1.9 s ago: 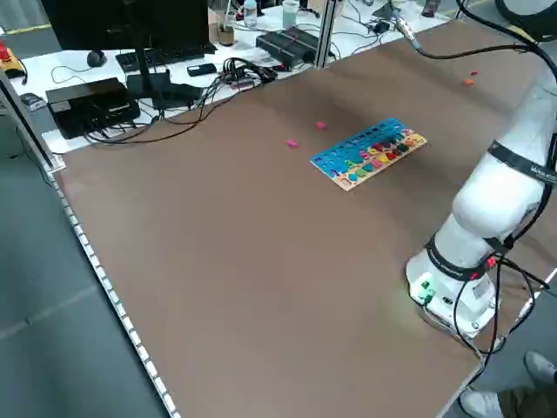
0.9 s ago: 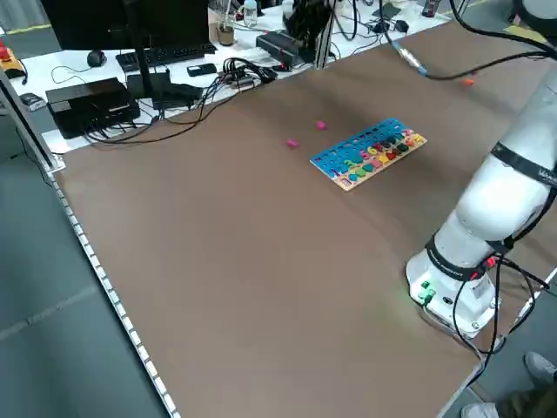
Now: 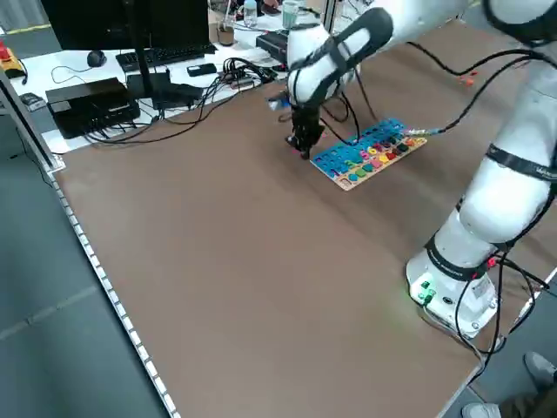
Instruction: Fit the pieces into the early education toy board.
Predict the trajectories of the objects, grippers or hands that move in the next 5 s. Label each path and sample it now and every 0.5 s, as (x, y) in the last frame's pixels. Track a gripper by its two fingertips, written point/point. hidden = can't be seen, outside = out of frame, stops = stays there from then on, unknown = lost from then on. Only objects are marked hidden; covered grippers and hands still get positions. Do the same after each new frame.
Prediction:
blue wooden puzzle board: (369, 153) (369, 153) (371, 152) (381, 148) (390, 142) (402, 133) (413, 126) (423, 119) (429, 116) stops
left gripper: (304, 159)/(307, 157) (313, 168)/(317, 166) (324, 174)/(327, 172) (335, 169)/(339, 168) (347, 163)/(351, 162) (360, 153)/(363, 152) (372, 145)/(376, 143) (385, 138)/(388, 136) (383, 132)/(387, 130) (360, 125)/(364, 123) (340, 121)/(344, 119)

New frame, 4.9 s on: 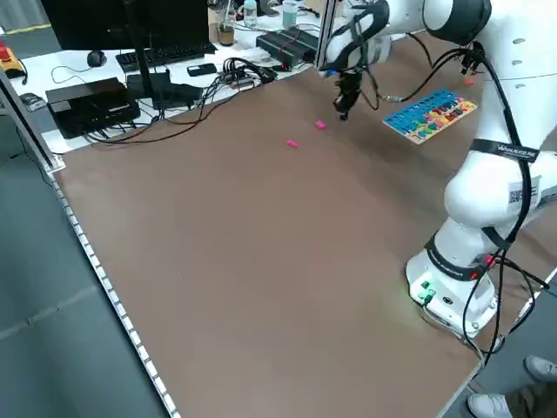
chunky pink puzzle piece: (320, 125) (320, 125) (320, 125) (320, 125) (320, 125) (320, 125) (320, 125) (347, 126) (374, 128) (395, 130) (409, 132)
left gripper: (342, 120)/(346, 118) (334, 123)/(339, 120) (325, 125)/(333, 121) (317, 128)/(326, 123) (316, 129)/(326, 124) (317, 128)/(324, 124) (318, 128)/(323, 125) (345, 129)/(350, 126) (372, 131)/(376, 127) (394, 132)/(398, 129) (408, 134)/(412, 130)
right gripper: (463, 74)/(473, 74) (464, 76)/(473, 76) (465, 78)/(474, 78) (466, 80)/(474, 80) (466, 81)/(474, 81) (466, 81)/(474, 81) (466, 82)/(473, 81) (466, 82)/(473, 81) (466, 83)/(473, 80) (465, 84)/(470, 82) (460, 87)/(465, 86)

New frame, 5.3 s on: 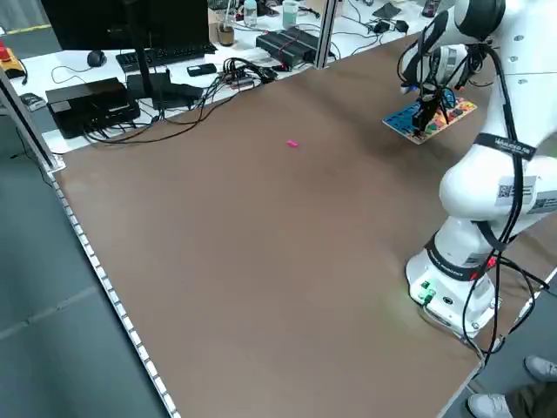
right gripper: (457, 89)/(462, 88) (455, 93)/(460, 92) (453, 98)/(458, 96) (451, 103)/(456, 100) (451, 103)/(456, 100) (451, 103)/(456, 100) (451, 102)/(456, 100) (451, 101)/(457, 99) (451, 100)/(457, 98) (452, 89)/(459, 87) (453, 79)/(460, 77)

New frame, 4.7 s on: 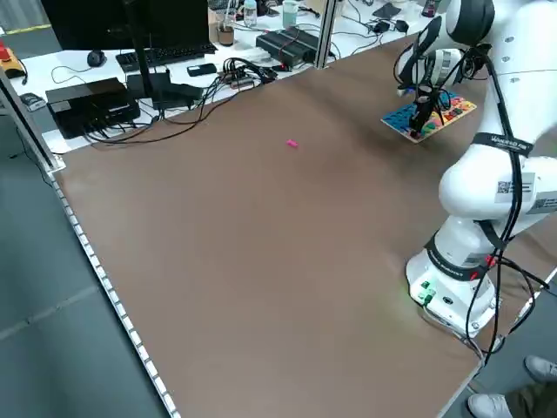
left gripper: (413, 138)/(418, 133) (413, 137)/(418, 133) (404, 128)/(411, 124) (394, 118)/(400, 113) (358, 126)/(364, 122) (322, 135)/(328, 130) (292, 142)/(299, 137) (291, 143)/(298, 138) stops
right gripper: (453, 84)/(460, 83) (454, 76)/(461, 74) (463, 69)/(470, 68) (473, 64)/(480, 64) (473, 66)/(480, 66) (473, 69)/(480, 69) (473, 72)/(479, 72) stops

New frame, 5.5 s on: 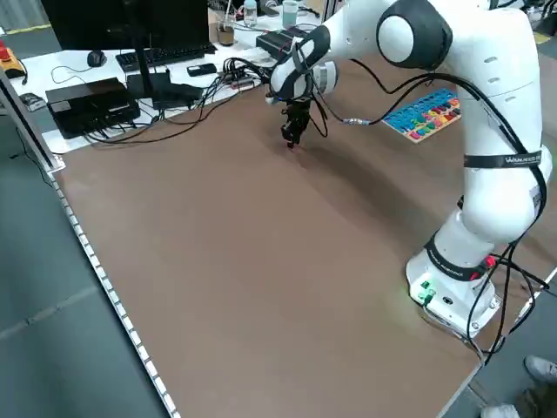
slim pink puzzle piece: (292, 144) (292, 144) (292, 145) (294, 143) (310, 133) (364, 125) (387, 122) (401, 121) (406, 128) stops
left gripper: (290, 148)/(297, 143) (290, 148)/(296, 143) (290, 148)/(295, 144) (291, 146)/(296, 142) (308, 135)/(312, 132) (362, 128)/(365, 124) (386, 125)/(389, 121) (400, 124)/(403, 120) (405, 130)/(408, 126) stops
right gripper: (473, 74)/(477, 73) (469, 77)/(474, 77) (466, 81)/(470, 80) (461, 86)/(465, 85) (452, 94)/(456, 93) (451, 95)/(455, 94) stops

